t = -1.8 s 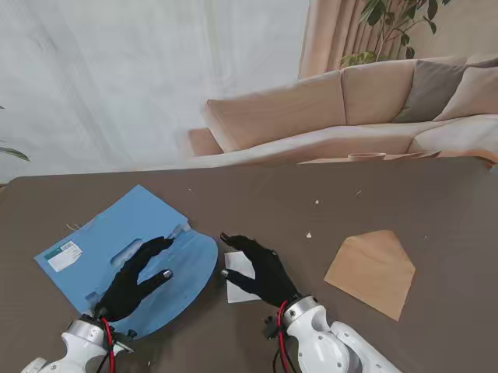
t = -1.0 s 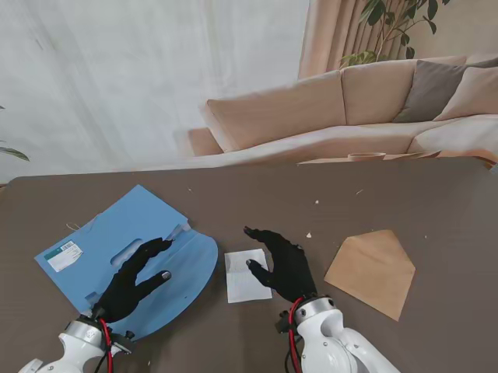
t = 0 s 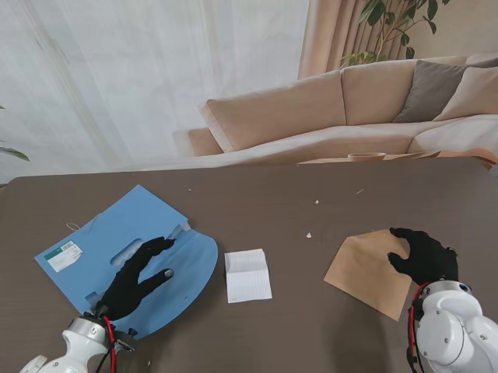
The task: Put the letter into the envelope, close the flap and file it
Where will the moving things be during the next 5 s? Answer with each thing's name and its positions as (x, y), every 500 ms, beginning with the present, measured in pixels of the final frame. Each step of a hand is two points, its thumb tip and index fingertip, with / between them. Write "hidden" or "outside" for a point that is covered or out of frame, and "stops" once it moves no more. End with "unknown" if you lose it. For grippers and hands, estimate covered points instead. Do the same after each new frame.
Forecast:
brown paper envelope: (372, 272) (372, 272) (366, 274) (366, 274) (366, 275) (361, 262) (352, 242) (324, 233) (292, 227) (261, 221) (249, 224)
left hand: (171, 273)/(174, 240) (176, 272)/(177, 240) (177, 272)/(178, 240) (177, 271)/(179, 240) (177, 270)/(180, 240) (174, 268)/(177, 236) (181, 264)/(185, 230) (190, 256)/(193, 219) (199, 247)/(200, 206) (207, 239)/(207, 194) (213, 239)/(206, 208)
right hand: (389, 255)/(391, 230) (395, 272)/(403, 242) (395, 274)/(400, 253) (397, 268)/(399, 251) (398, 263)/(400, 250) (392, 243)/(392, 232) (362, 219)/(358, 212) (329, 207)/(324, 201) (297, 198)/(292, 192) (266, 190)/(261, 184) (254, 191)/(248, 186)

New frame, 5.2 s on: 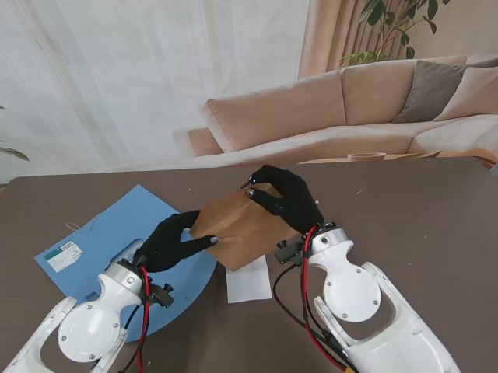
brown paper envelope: (245, 225) (244, 228) (237, 232) (236, 228) (236, 231) (236, 230) (235, 233) (226, 238) stops
left hand: (216, 239)/(205, 213) (212, 228)/(206, 210) (205, 223)/(198, 205) (203, 220)/(197, 203) (204, 229)/(207, 214) (202, 233)/(209, 212) (198, 229)/(204, 213) (199, 226)/(203, 214) (202, 228)/(200, 213) (203, 235)/(199, 214) (202, 232)/(198, 216)
right hand: (249, 192)/(244, 186) (249, 194)/(244, 189) (245, 201)/(237, 187) (243, 217)/(241, 194) (244, 205)/(237, 199) (244, 207)/(235, 199) (242, 212)/(233, 200) (243, 216)/(230, 198) (239, 210)/(231, 201) (238, 206)/(237, 192) (237, 208)/(229, 193)

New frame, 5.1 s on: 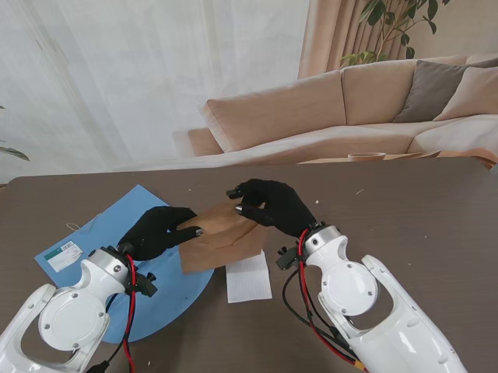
brown paper envelope: (223, 237) (210, 230) (204, 224) (201, 222) (200, 222) (200, 222) (200, 222) (200, 220) (206, 216) (210, 219) (214, 223)
white lined letter: (247, 276) (247, 276) (247, 276) (247, 276) (248, 275) (250, 274) (252, 274) (252, 283) (245, 265) (231, 240) (217, 217)
left hand: (202, 232)/(198, 216) (186, 218)/(182, 204) (178, 210)/(174, 197) (177, 208)/(172, 194) (175, 207)/(170, 194) (175, 207)/(170, 194) (175, 207)/(170, 194) (176, 205)/(170, 192) (182, 201)/(177, 189) (187, 203)/(182, 190) (192, 206)/(186, 193)
right hand: (237, 208)/(228, 194) (263, 219)/(259, 196) (263, 244)/(261, 218) (246, 271)/(244, 244) (249, 279)/(241, 258) (251, 271)/(246, 264) (253, 266)/(248, 260) (253, 275)/(250, 267) (250, 257)/(248, 250) (239, 233)/(237, 225) (226, 212)/(225, 205)

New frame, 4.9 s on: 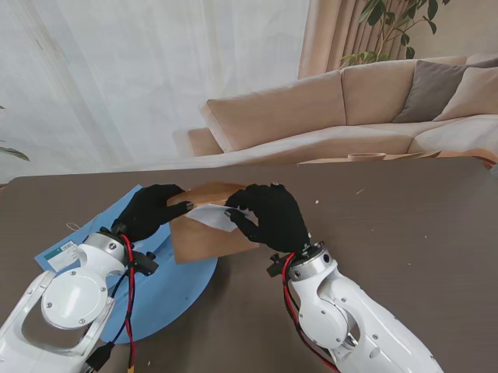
white lined letter: (218, 218) (214, 217) (219, 214) (219, 215) (219, 218) (220, 219) (218, 223) (219, 225) (219, 229) stops
left hand: (191, 205)/(186, 193) (193, 207)/(188, 194) (193, 207)/(188, 194) (193, 210)/(190, 196) (193, 210)/(190, 195) (195, 209)/(190, 194) (197, 209)/(192, 194) (199, 209)/(194, 194) (200, 209)/(195, 194) stops
right hand: (227, 212)/(226, 204) (223, 212)/(218, 206) (231, 208)/(226, 202) (230, 208)/(226, 201) (232, 211)/(228, 204) (232, 211)/(228, 204) (229, 215)/(226, 207) (230, 218)/(224, 207) (226, 218)/(221, 213) (218, 222)/(215, 214) (216, 223)/(215, 213)

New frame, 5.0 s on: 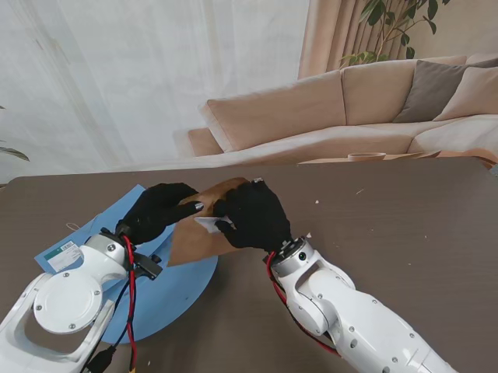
brown paper envelope: (211, 221) (216, 219) (215, 223) (213, 222) (214, 222) (217, 222) (219, 221) (220, 219) (231, 229) (233, 235) (234, 235)
left hand: (202, 206)/(198, 194) (200, 205)/(196, 192) (202, 206)/(198, 194) (201, 205)/(198, 193) (198, 204)/(193, 190) (198, 203)/(192, 190) (197, 203)/(192, 189) (196, 202)/(191, 188) (194, 208)/(203, 200) (203, 217)/(212, 206) (207, 220)/(213, 208)
right hand: (216, 223)/(215, 213) (221, 221)/(216, 208) (219, 218)/(215, 213) (220, 222)/(215, 212) (246, 222)/(237, 196) (257, 229)/(259, 193) (258, 227)/(266, 193) (251, 219)/(264, 194) (255, 212)/(260, 197) (257, 218)/(258, 201) (257, 221)/(259, 202)

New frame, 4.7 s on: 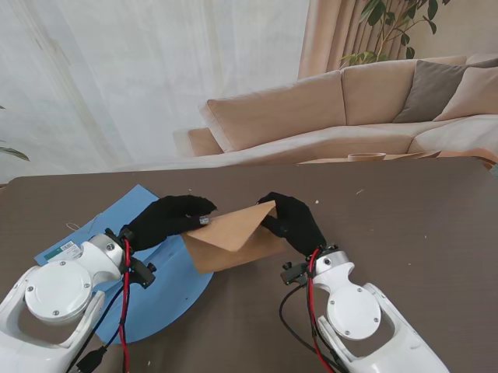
brown paper envelope: (233, 237) (234, 234) (235, 231) (235, 229) (236, 229) (235, 233) (236, 238) (246, 239) (254, 244) stops
left hand: (207, 221)/(216, 208) (207, 220)/(212, 207) (208, 219)/(208, 207) (208, 219)/(205, 206) (207, 222)/(207, 209) (209, 224)/(208, 212) (207, 226)/(207, 211) (192, 236)/(193, 210) (157, 254)/(152, 228) (142, 267)/(132, 247) (144, 270)/(133, 248)
right hand: (258, 220)/(258, 203) (256, 222)/(261, 202) (255, 223)/(264, 202) (253, 221)/(264, 200) (251, 212)/(255, 196) (250, 215)/(253, 200) (252, 220)/(255, 205) (262, 220)/(267, 207) (271, 226)/(277, 213) (274, 229)/(280, 216) (274, 229)/(281, 216)

